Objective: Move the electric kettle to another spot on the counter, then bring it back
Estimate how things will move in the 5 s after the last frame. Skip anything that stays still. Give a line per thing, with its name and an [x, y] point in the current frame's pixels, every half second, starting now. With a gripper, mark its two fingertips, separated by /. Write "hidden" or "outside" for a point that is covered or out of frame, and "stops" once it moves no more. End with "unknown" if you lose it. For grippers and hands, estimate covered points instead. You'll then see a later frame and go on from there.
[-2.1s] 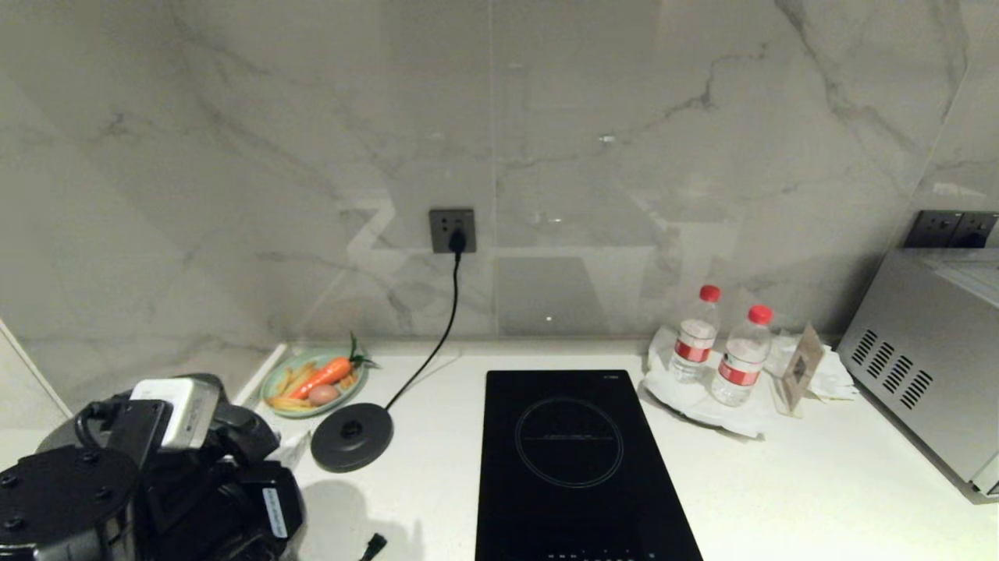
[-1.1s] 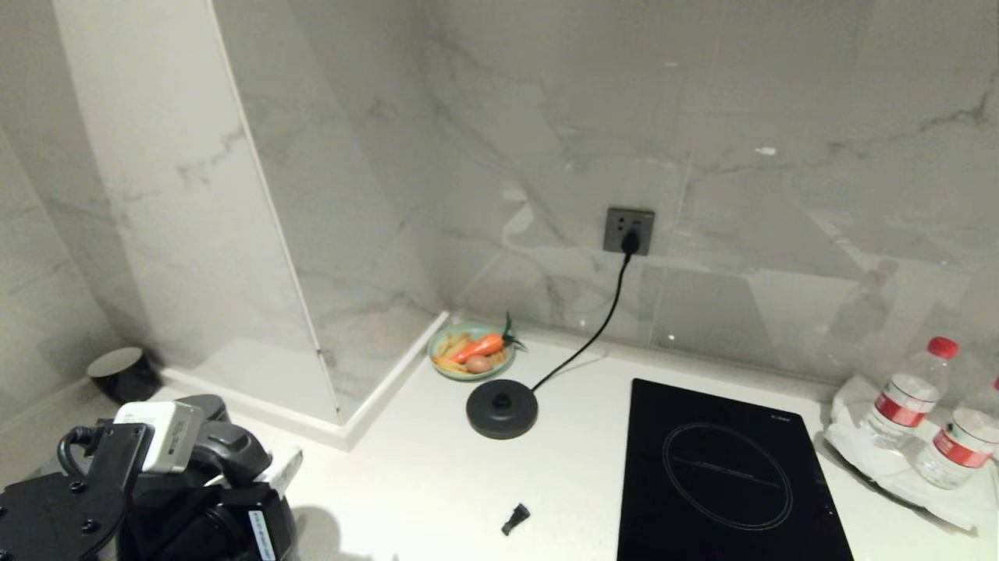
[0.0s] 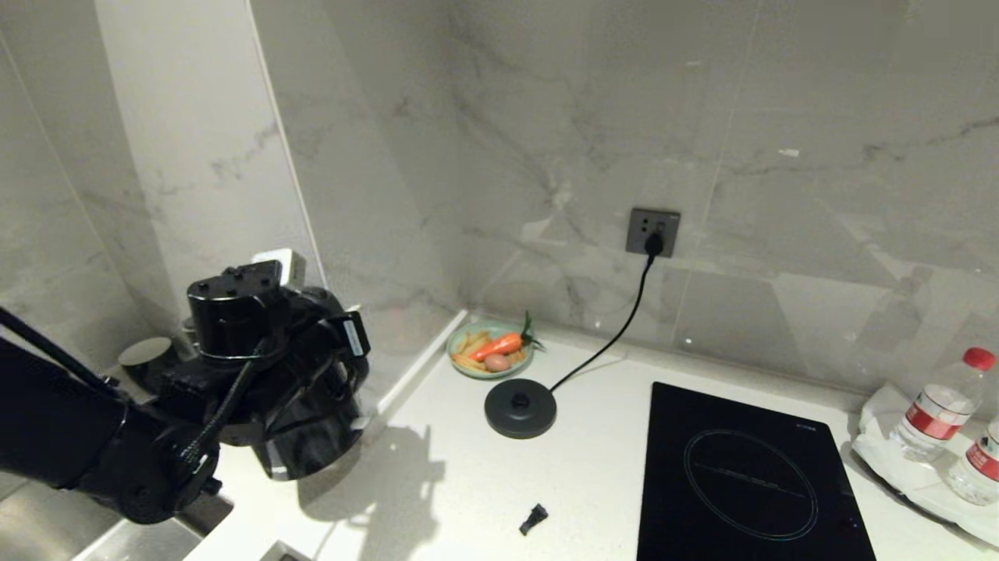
black electric kettle: [286, 388] [278, 391] [278, 396] [259, 396] [255, 397] [253, 395] [253, 397] [251, 397] [245, 399] [236, 408] [237, 415]
robot's left gripper: [335, 307]/[353, 304] [340, 316]/[356, 315] [336, 318]/[351, 318] [319, 349]/[333, 349] [319, 357]/[333, 356] [318, 343]/[332, 343] [323, 357]/[336, 358] [319, 361]/[332, 363] [317, 361]/[330, 362] [302, 371]/[316, 373] [313, 377]/[327, 379]

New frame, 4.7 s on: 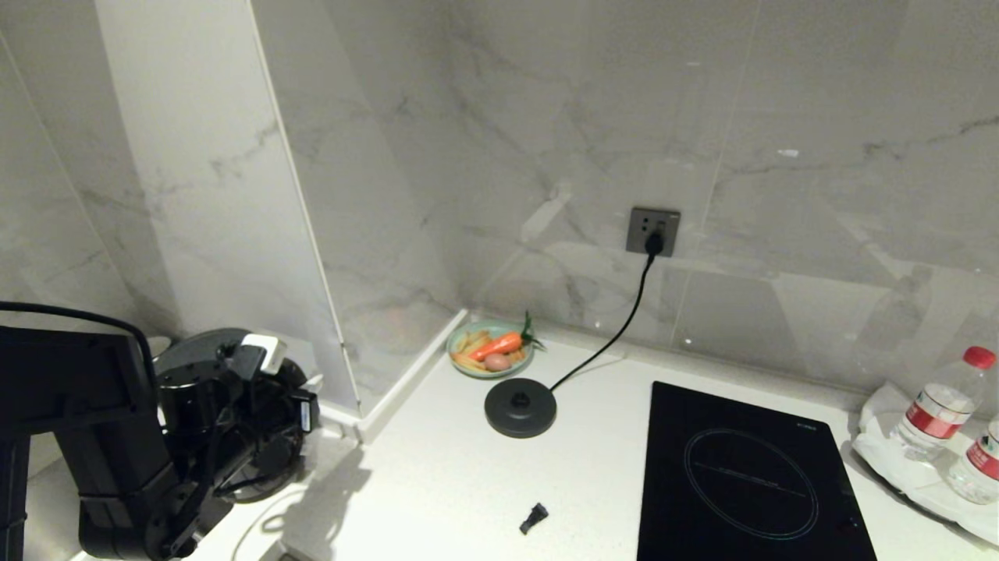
robot's left gripper: [302, 372]/[316, 373] [318, 379]/[332, 381] [317, 382]/[331, 384] [321, 384]/[335, 386] [307, 383]/[351, 391] [301, 395]/[357, 406] [284, 415]/[347, 425] [276, 422]/[344, 433] [267, 444]/[340, 455] [257, 439]/[336, 449] [223, 394]/[312, 401]

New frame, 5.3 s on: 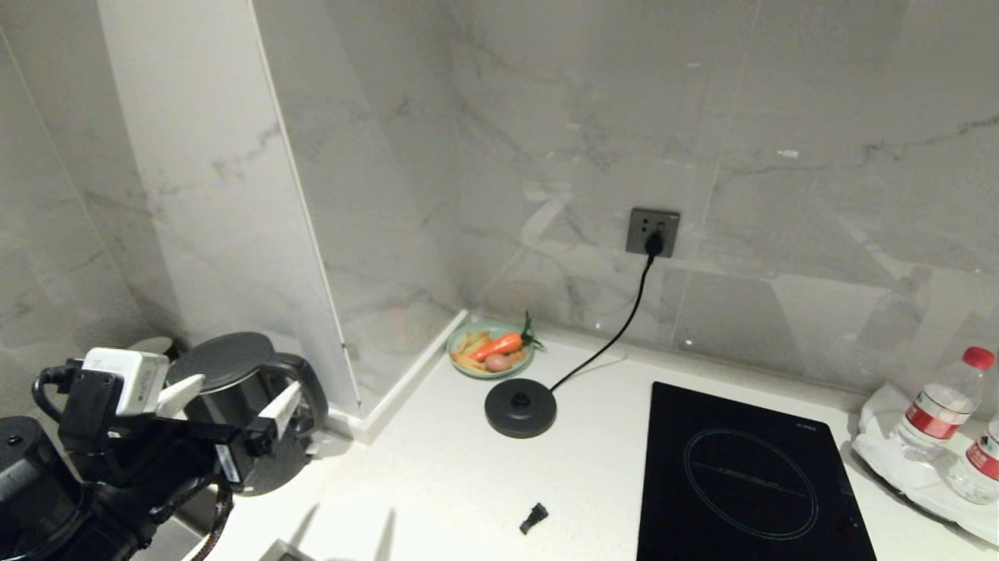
black electric kettle: [247, 411] [247, 411] [247, 411] [247, 411] [249, 411] [286, 402] [437, 371] [580, 361] [732, 386] [817, 404] [851, 411]
robot's left gripper: [199, 378]/[294, 384] [173, 340]/[228, 343] [0, 388]/[5, 387] outside outside stops

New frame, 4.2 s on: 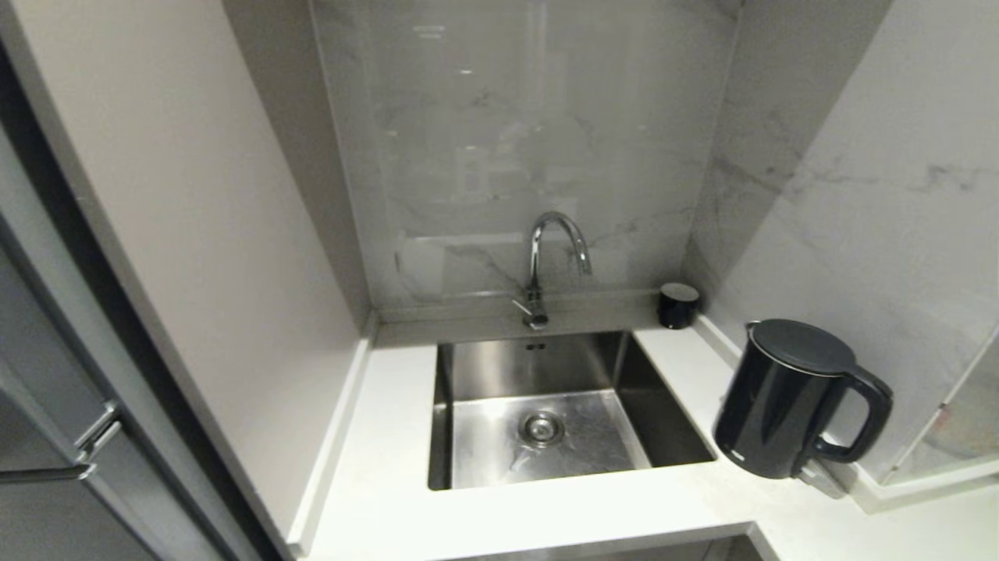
black electric kettle: [796, 400] [831, 407] [865, 413] [898, 419] [898, 419] [901, 416] [904, 410] [909, 398] [914, 386] [922, 370] [934, 344]

